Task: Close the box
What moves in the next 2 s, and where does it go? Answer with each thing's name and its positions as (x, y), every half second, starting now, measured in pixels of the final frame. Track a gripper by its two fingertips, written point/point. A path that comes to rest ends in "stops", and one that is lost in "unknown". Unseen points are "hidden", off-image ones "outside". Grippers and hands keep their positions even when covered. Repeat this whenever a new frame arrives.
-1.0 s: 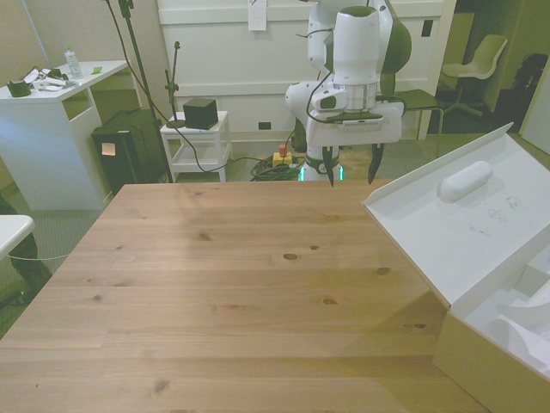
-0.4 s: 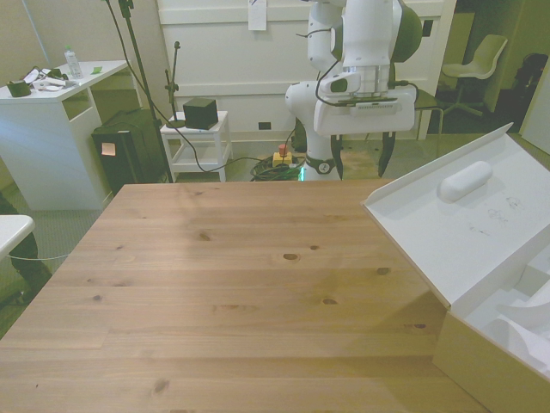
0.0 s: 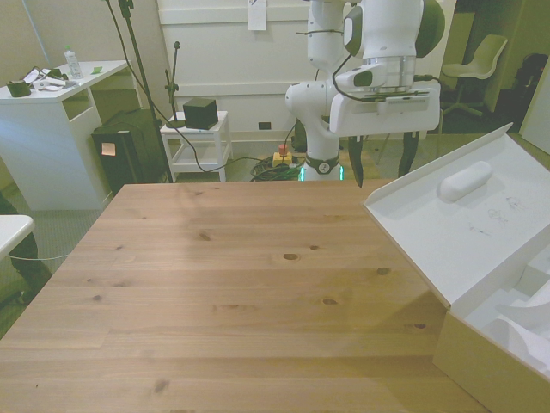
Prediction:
cardboard box with hinged lid: (487, 262) (495, 271) (503, 281) (506, 320) (508, 336)
robot gripper: (360, 188)/(400, 184) (399, 183)/(443, 180) (438, 179)/(486, 176) (466, 215)/(518, 209) (437, 201)/(493, 198)

